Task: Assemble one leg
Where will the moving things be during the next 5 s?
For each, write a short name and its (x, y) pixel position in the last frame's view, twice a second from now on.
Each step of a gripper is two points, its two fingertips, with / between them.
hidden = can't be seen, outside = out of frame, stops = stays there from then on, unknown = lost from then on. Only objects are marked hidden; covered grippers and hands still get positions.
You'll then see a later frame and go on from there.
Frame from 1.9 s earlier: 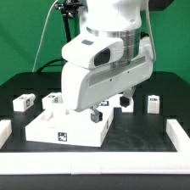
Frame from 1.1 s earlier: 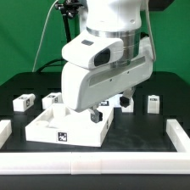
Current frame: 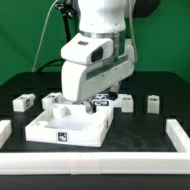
white square tabletop: (72, 124) (72, 124) (72, 124) (72, 124) (72, 124) (70, 126) (69, 127) (69, 127) (77, 129) (89, 131) (103, 132)
gripper: (93, 111)/(111, 100) (96, 109)/(107, 98) (96, 109)/(105, 97) (89, 114)/(95, 104) (82, 119)/(89, 108) (85, 116)/(88, 111) (86, 114)/(87, 113) (86, 114)/(87, 113) (95, 117)/(95, 116) (95, 117)/(95, 116) (117, 119)/(117, 118)

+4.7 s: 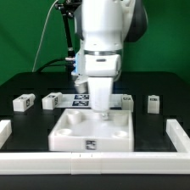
white square tabletop: (93, 131) (109, 133) (125, 136) (137, 139) (139, 141) stops
gripper: (99, 117)/(99, 116) (125, 120)/(125, 119) (131, 121)/(131, 120) (137, 123)/(137, 122) (137, 126)/(137, 125) (139, 131)/(135, 120) (138, 132)/(135, 120) (138, 121)/(137, 110) (136, 102)/(138, 93) (131, 102)/(142, 95) (135, 100)/(158, 97)

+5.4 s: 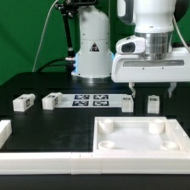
white table leg: (153, 104) (153, 104) (153, 104) (153, 104) (153, 104) (153, 104) (153, 104) (152, 101) (153, 96) (155, 91) (156, 86)
gripper: (139, 98)/(165, 98) (137, 96)/(163, 96) (138, 94)/(163, 96) (138, 98)/(163, 99) (143, 103)/(167, 103) (142, 103)/(164, 104) (148, 103)/(158, 104) (148, 103)/(158, 104) (144, 89)/(156, 89) (147, 94)/(159, 93) (150, 83)/(163, 82)

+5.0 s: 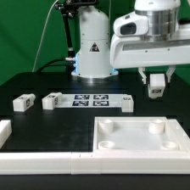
white table leg: (156, 86) (159, 87) (153, 88) (154, 89) (163, 110) (170, 111) (167, 115) (171, 122) (171, 126) (171, 127) (174, 127)
gripper: (150, 83)/(163, 82) (159, 83)/(173, 82) (146, 82)/(160, 81) (147, 83)/(160, 82) (154, 101)/(169, 99) (162, 105)/(177, 103) (159, 108)/(174, 106) (161, 112)/(176, 110) (163, 118)/(178, 116) (162, 120)/(177, 118) (152, 121)/(186, 117)

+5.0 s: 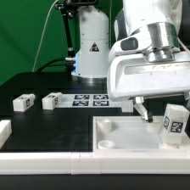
gripper: (152, 121)/(186, 117) (157, 113)/outside (159, 116)/outside (152, 113)/(186, 107) (152, 114)/(186, 108) (153, 123)/(187, 119) (162, 121)/(181, 119) (163, 121)/(179, 119) (165, 119)/(181, 121) (168, 118)/(181, 123) (160, 116)/outside

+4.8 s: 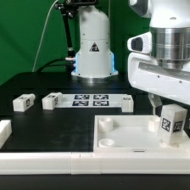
gripper: (164, 116)/(187, 125) (155, 118)/outside (154, 122)/(188, 120) (161, 122)/(181, 120) (164, 122)/(179, 120) (162, 120)/(179, 122) (164, 119)/(178, 124) (165, 119)/(176, 124) (155, 117)/(187, 126) (155, 121)/outside (153, 124)/(188, 121)

